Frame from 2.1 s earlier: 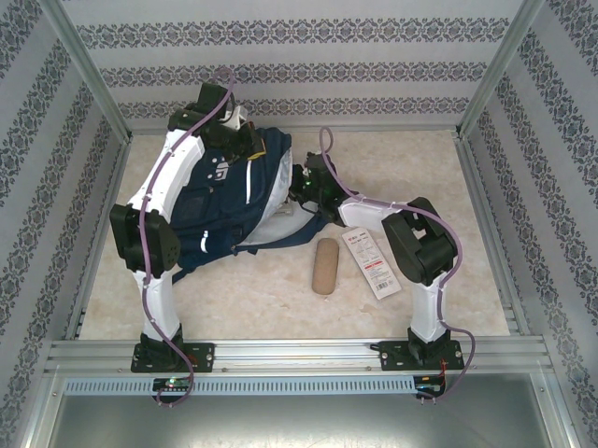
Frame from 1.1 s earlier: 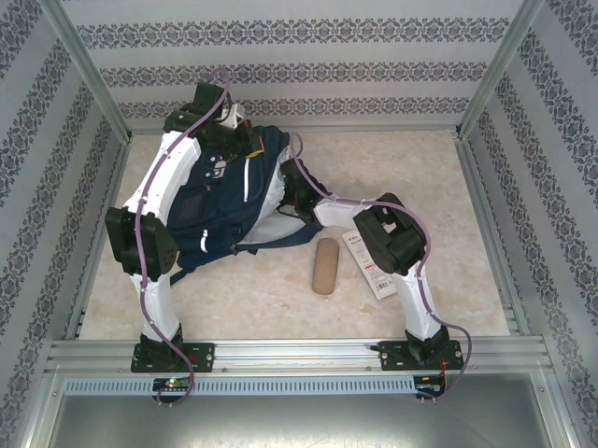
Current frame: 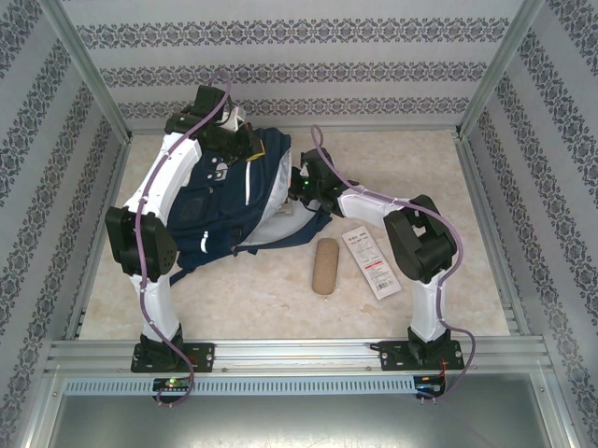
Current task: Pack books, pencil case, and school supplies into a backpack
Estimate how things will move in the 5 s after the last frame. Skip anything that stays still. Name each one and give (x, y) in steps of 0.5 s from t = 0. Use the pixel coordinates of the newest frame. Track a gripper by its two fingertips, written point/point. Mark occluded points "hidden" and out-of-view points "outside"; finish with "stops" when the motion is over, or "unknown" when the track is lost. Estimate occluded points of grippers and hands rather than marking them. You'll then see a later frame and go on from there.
tan oblong case: (325, 266) (325, 266) (325, 266) (325, 266) (325, 266) (324, 265) (319, 259) hidden (278, 225) (269, 226) (262, 232)
robot's right gripper: (276, 185)/(276, 185) (251, 180)/(263, 189) (268, 181)/(286, 191) (310, 189)/(330, 198) (315, 256)/(340, 261) (314, 271)/(332, 273) (305, 257)/(322, 250) (297, 240)/(306, 224) (281, 239)/(282, 222) (264, 240)/(263, 217) (269, 243)/(273, 213)

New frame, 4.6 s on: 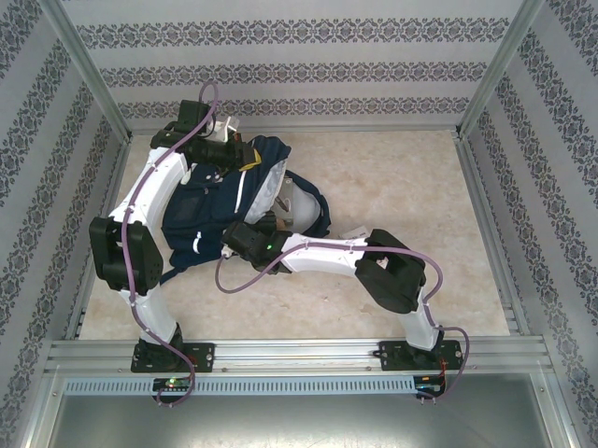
tan oblong case: (267, 226) (261, 233) (260, 236) (258, 236) (247, 234) (246, 233) (248, 233) (249, 232) hidden hidden hidden
flat white stationery pack: (371, 262) (371, 262) (371, 262) (371, 262) (371, 262) (371, 262) (371, 262) (366, 264) (353, 267) (341, 270) (337, 270)
robot's left gripper: (262, 160)/(262, 160) (262, 160)/(262, 160) (261, 159)/(262, 159) (261, 158)/(261, 157) (252, 151)/(252, 150) (254, 154)/(254, 154) (254, 155)/(255, 155) (257, 163)/(257, 162) (258, 177)/(266, 172) (300, 241)/(301, 241) (328, 273)/(329, 273)
robot's right gripper: (264, 242)/(263, 216) (272, 244)/(278, 212) (292, 231)/(305, 217) (272, 235)/(272, 235) (255, 228)/(255, 228) (277, 222)/(283, 222) (361, 237)/(378, 244) (373, 254)/(390, 265) (340, 258)/(355, 266) (345, 253)/(361, 261) (344, 262)/(358, 269)

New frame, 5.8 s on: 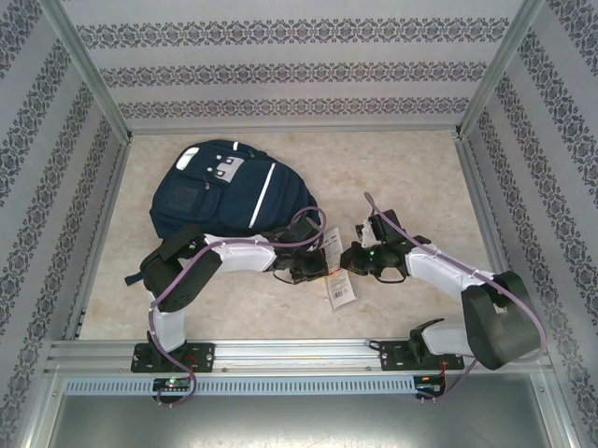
navy backpack: (231, 198) (231, 199) (231, 199) (231, 199) (232, 198) (237, 198) (245, 198) stops
flat white stationery pack: (335, 268) (349, 253) (351, 255) (351, 255) (342, 240) (311, 212) (271, 192) (259, 198) hidden hidden hidden
robot's left gripper: (329, 277)/(330, 277) (336, 232)/(341, 232) (305, 212)/(316, 217) (301, 213)/(307, 217) (301, 211)/(302, 212) (282, 170)/(283, 171) (284, 169)/(285, 169) (282, 171)/(282, 171) (286, 177)/(299, 178) (251, 199)/(270, 195) (211, 255)/(225, 245)
robot's right gripper: (340, 266)/(341, 267) (355, 253)/(355, 253) (356, 255)/(356, 255) (357, 255)/(357, 255) (351, 242)/(351, 242) (318, 207)/(318, 207) (270, 189)/(270, 189) (263, 187)/(271, 198) (312, 188)/(321, 199) (322, 202)/(335, 210) (298, 230)/(313, 232)

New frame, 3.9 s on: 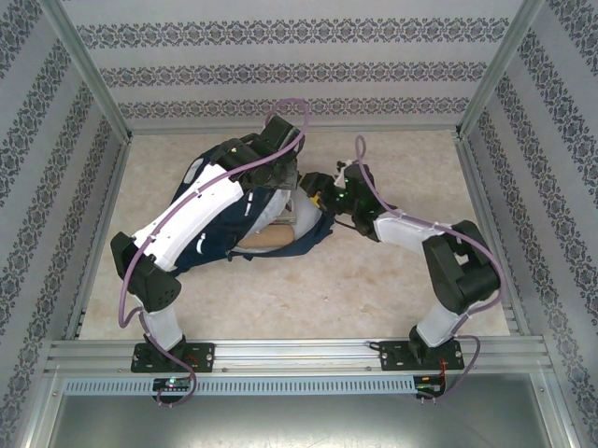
navy backpack: (244, 200) (243, 200) (243, 201) (244, 202) (246, 202) (242, 203) (240, 204) (240, 205) (238, 207) (236, 204) (232, 202)
robot's left gripper: (286, 176)/(292, 177) (267, 192)/(286, 190) (212, 249)/(227, 239) (203, 263)/(214, 248) (211, 251)/(215, 243) (210, 240)/(210, 239) (209, 247)/(209, 246) (208, 248)/(209, 248) (200, 248)/(201, 247) (189, 237)/(190, 236) (176, 225)/(184, 211)
robot's right gripper: (299, 183)/(308, 194) (326, 197)/(337, 206) (304, 226)/(319, 229) (262, 253)/(277, 248) (236, 262)/(251, 255) (227, 271)/(239, 265) (219, 266)/(232, 261) (231, 262)/(231, 262) (269, 263)/(269, 263) (290, 262)/(290, 262) (250, 271)/(250, 271)

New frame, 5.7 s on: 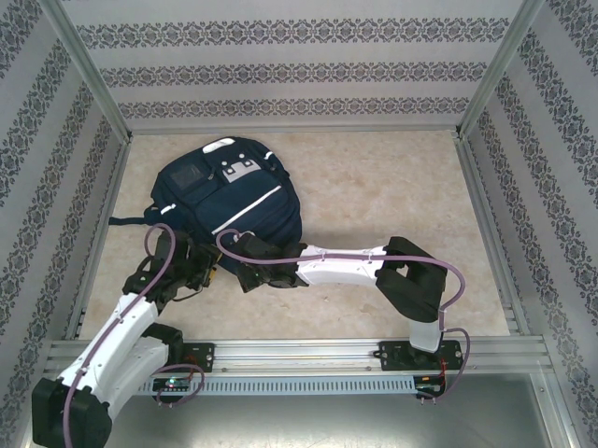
navy backpack: (230, 202) (228, 204) (225, 207) (220, 207) (216, 207) (216, 207) (216, 207) (214, 209) (216, 212) (217, 206) (259, 198)
robot's left gripper: (219, 268)/(224, 254) (231, 261)/(231, 260) (217, 262)/(217, 262) (192, 251)/(192, 251) (162, 243)/(169, 232) (190, 263)/(196, 247) (222, 267)/(227, 251) (216, 258)/(217, 257) (210, 256)/(210, 255) (224, 248)/(224, 247) (276, 237)/(277, 236)
robot's right gripper: (243, 275)/(243, 275) (242, 274)/(242, 274) (275, 260)/(275, 260) (291, 241)/(291, 241) (248, 267)/(248, 267) (240, 266)/(240, 266) (242, 268)/(242, 268) (260, 258)/(260, 258) (287, 226)/(287, 226) (291, 216)/(292, 216) (326, 200)/(326, 200)

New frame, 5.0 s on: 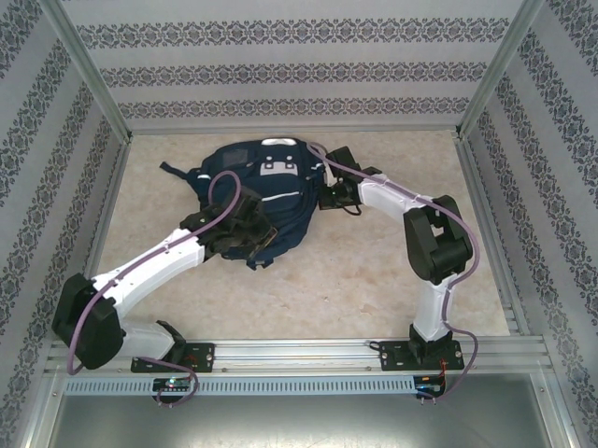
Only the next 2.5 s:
navy backpack: (259, 198) (272, 203) stops
robot's left gripper: (277, 237)/(277, 236) (269, 246)/(293, 223) (189, 206)/(222, 188) (154, 221)/(186, 210) (169, 215)/(200, 209) (180, 210)/(212, 210)
robot's right gripper: (327, 200)/(327, 200) (343, 184)/(360, 184) (374, 186)/(409, 191) (397, 204)/(431, 209) (390, 203)/(423, 205) (391, 203)/(424, 205)

